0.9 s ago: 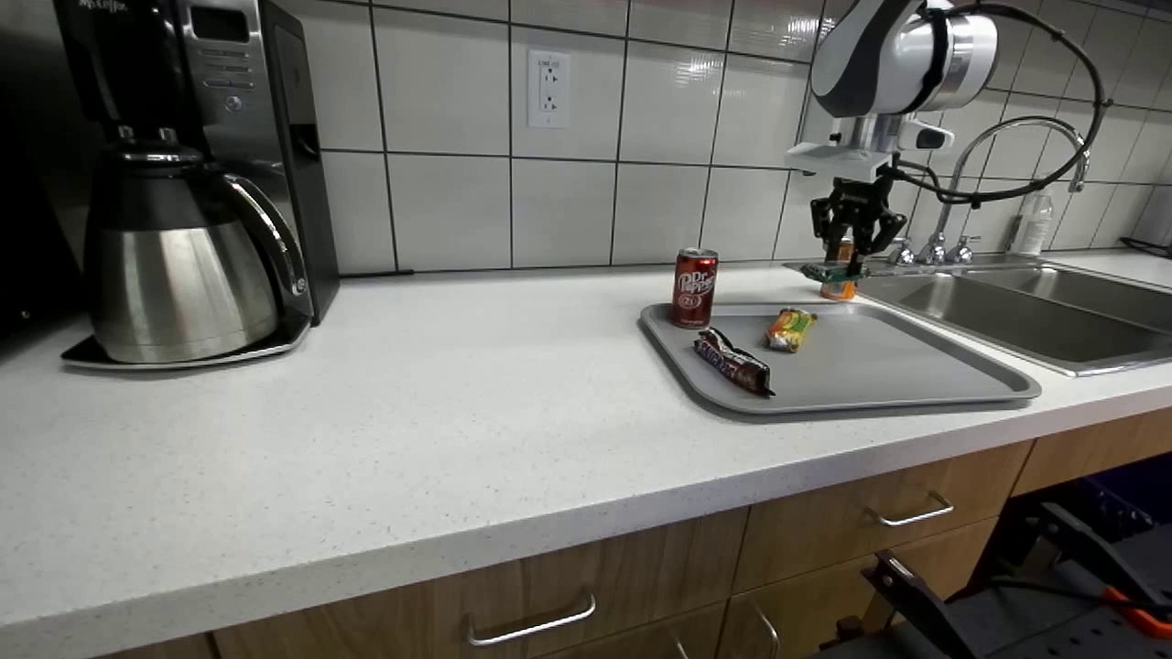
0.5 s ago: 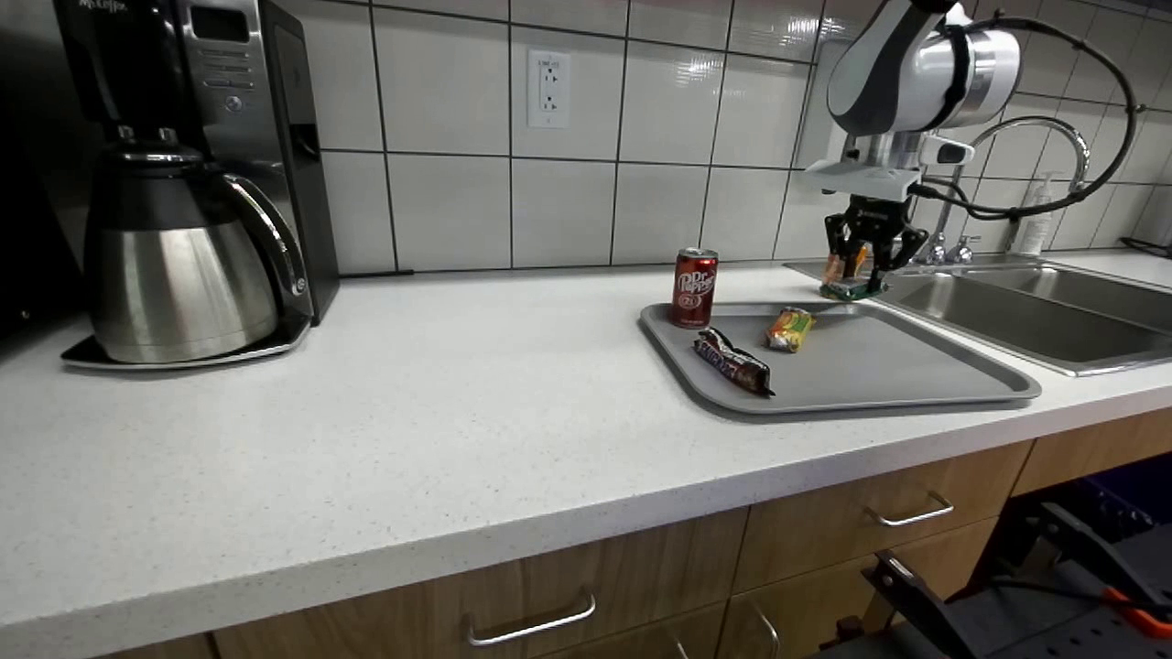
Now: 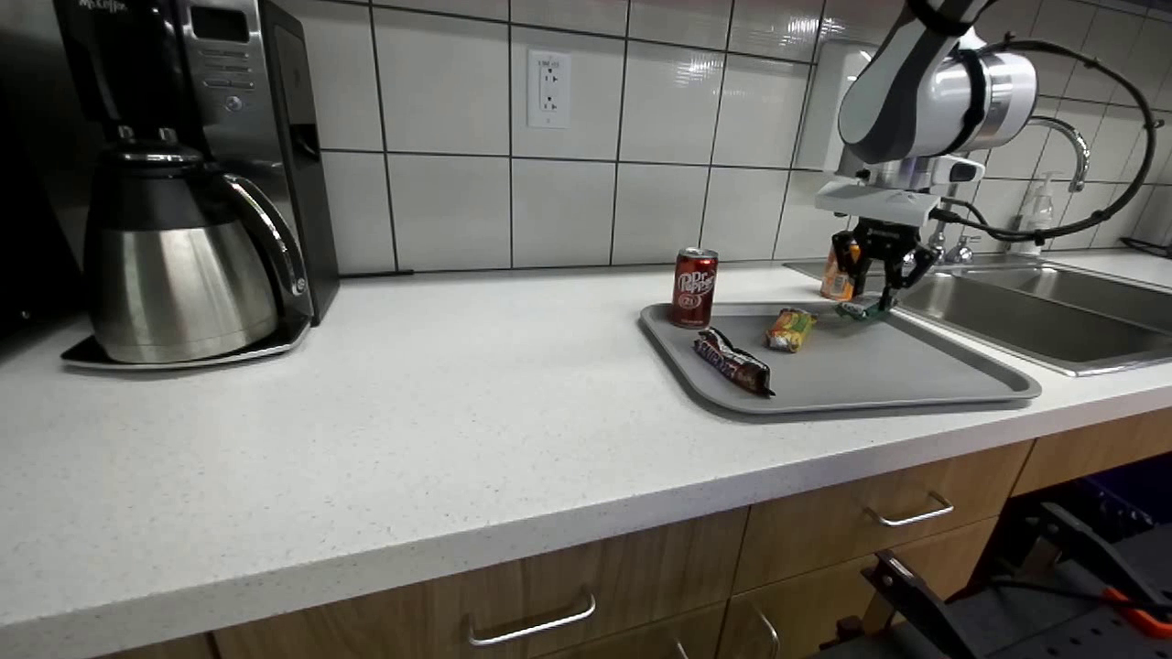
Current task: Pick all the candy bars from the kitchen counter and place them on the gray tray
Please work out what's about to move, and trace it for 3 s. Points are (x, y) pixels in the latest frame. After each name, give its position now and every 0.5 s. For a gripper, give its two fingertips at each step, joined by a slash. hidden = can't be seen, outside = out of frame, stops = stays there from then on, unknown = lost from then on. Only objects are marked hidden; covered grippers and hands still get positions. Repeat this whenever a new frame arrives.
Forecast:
gripper: (883, 308)/(858, 301) (895, 312)/(853, 302) (904, 288)/(843, 273) (899, 263)/(833, 251) (903, 261)/(832, 250) (914, 273)/(838, 263) (927, 276)/(848, 267)

